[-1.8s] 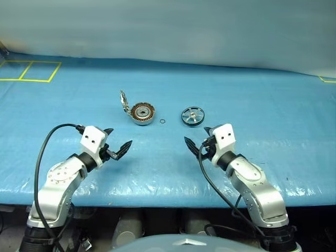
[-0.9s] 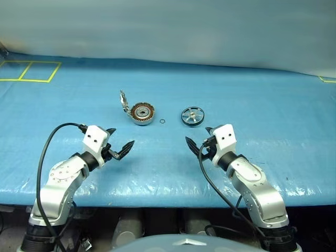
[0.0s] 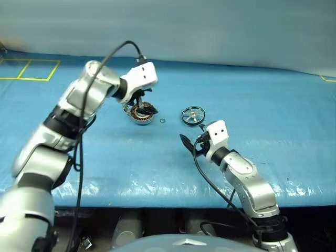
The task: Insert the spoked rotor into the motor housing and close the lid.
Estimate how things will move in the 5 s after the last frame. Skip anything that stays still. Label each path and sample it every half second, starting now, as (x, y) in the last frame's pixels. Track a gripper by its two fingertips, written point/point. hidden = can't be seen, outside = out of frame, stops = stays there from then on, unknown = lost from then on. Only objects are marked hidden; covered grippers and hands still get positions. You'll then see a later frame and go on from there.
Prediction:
motor housing with copper coils: (143, 114) (144, 113) (145, 112) (145, 112) (144, 116) (140, 123) (147, 135) (160, 147) (166, 150) stops
round metal lid: (124, 102) hidden hidden hidden hidden hidden hidden (144, 126) (153, 129) (152, 130) (150, 130)
left gripper: (152, 90)/(158, 112) (149, 102)/(151, 121) (148, 102)/(150, 123) (148, 103)/(149, 125) (145, 109)/(144, 126) (142, 116)/(138, 133) (149, 126)/(143, 145) (163, 138)/(155, 158) (177, 141)/(169, 169) (188, 129)/(188, 162) (163, 121)/(176, 145)
right gripper: (180, 134)/(199, 125) (182, 135)/(201, 126) (181, 136)/(201, 127) (181, 136)/(200, 128) (182, 136)/(202, 128) (183, 134)/(204, 127) (184, 134)/(204, 127) (184, 135)/(204, 128) (186, 137)/(206, 130) (192, 132)/(213, 125) (188, 119)/(209, 111)

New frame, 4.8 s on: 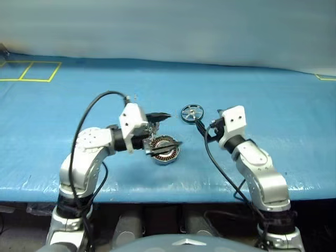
small ring washer: hidden hidden hidden hidden hidden (191, 94) (180, 114) (163, 145) (163, 148) stops
left gripper: (172, 115)/(183, 142) (149, 129)/(165, 150) (127, 143)/(147, 158) (127, 149)/(147, 163) (132, 153)/(151, 168) (138, 154)/(156, 169) (141, 154)/(158, 171) (141, 156)/(158, 173) stops
right gripper: (194, 118)/(218, 110) (178, 120)/(196, 112) (162, 122)/(173, 115) (159, 122)/(166, 117) (160, 121)/(163, 118) (178, 104)/(181, 102) (180, 114)/(182, 112) (163, 146)/(165, 144) (162, 149)/(164, 147) (158, 151)/(168, 142) (170, 148)/(173, 139)

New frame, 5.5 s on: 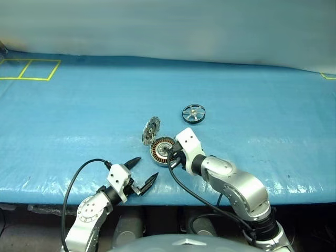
spoked rotor: (194, 114) (194, 114) (194, 114) (194, 114) (194, 114) (195, 114) (198, 113) (192, 119) (171, 139) (170, 141) (166, 145)
right gripper: (165, 150)/(167, 147) (163, 150)/(165, 148) (161, 149)/(164, 146) (176, 130)/(178, 128) (183, 125)/(188, 121) (189, 121)/(195, 115) (194, 116)/(198, 112) (190, 121)/(193, 117) (176, 140)/(177, 135) (174, 143)/(175, 139) (171, 147)/(172, 143)

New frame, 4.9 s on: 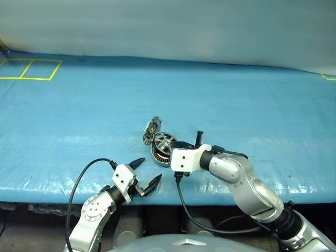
right gripper: (171, 146)/(172, 143) (171, 150)/(172, 146) (173, 157)/(176, 140) (170, 155)/(174, 141) (167, 153)/(171, 142) (158, 149)/(163, 141) (156, 152)/(161, 144) (163, 152)/(169, 143) (169, 148)/(175, 138) (165, 147)/(173, 136) (163, 146)/(171, 137)

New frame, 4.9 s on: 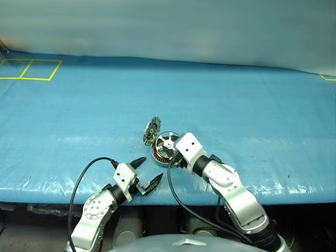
round metal lid: (152, 131) (152, 131) (152, 131) (152, 131) (153, 131) (153, 131) (153, 132) (153, 132) (153, 132) (158, 135) (165, 142)
spoked rotor: (169, 144) (168, 144) (168, 137) (168, 146) (167, 147) (167, 149) stops
left gripper: (146, 157)/(163, 173) (146, 157)/(163, 173) (146, 157)/(163, 173) (146, 156)/(163, 173) (145, 156)/(162, 173) (144, 156)/(161, 173) (143, 156)/(161, 173) (141, 156)/(158, 171) (131, 126)/(137, 131) (146, 120)/(148, 122) (170, 132)/(172, 134)
right gripper: (162, 146)/(171, 136) (164, 144)/(170, 139) (164, 137)/(169, 131) (169, 147)/(173, 141) (167, 148)/(171, 142) (165, 148)/(170, 143) (164, 150)/(170, 144) (164, 143)/(176, 135) (181, 156)/(186, 153) (188, 161)/(190, 160) (187, 160)/(190, 159)

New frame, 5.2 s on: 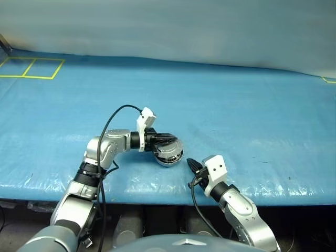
left gripper: (176, 137)/(177, 139) (178, 144)/(180, 146) (159, 128)/(161, 130) (151, 159)/(153, 161) (151, 161)/(153, 163) (153, 159)/(155, 161) (149, 153)/(151, 154) (131, 124)/(133, 125) (151, 139)/(153, 141) (153, 142)/(155, 144) (155, 142)/(157, 145)
right gripper: (187, 159)/(189, 158) (201, 154)/(203, 152) (187, 131)/(201, 124) (162, 140)/(181, 128) (156, 150)/(173, 136) (156, 152)/(171, 138) (155, 151)/(169, 137) (153, 151)/(167, 137) (152, 151)/(166, 138) (158, 151)/(173, 139) (166, 151)/(183, 142)

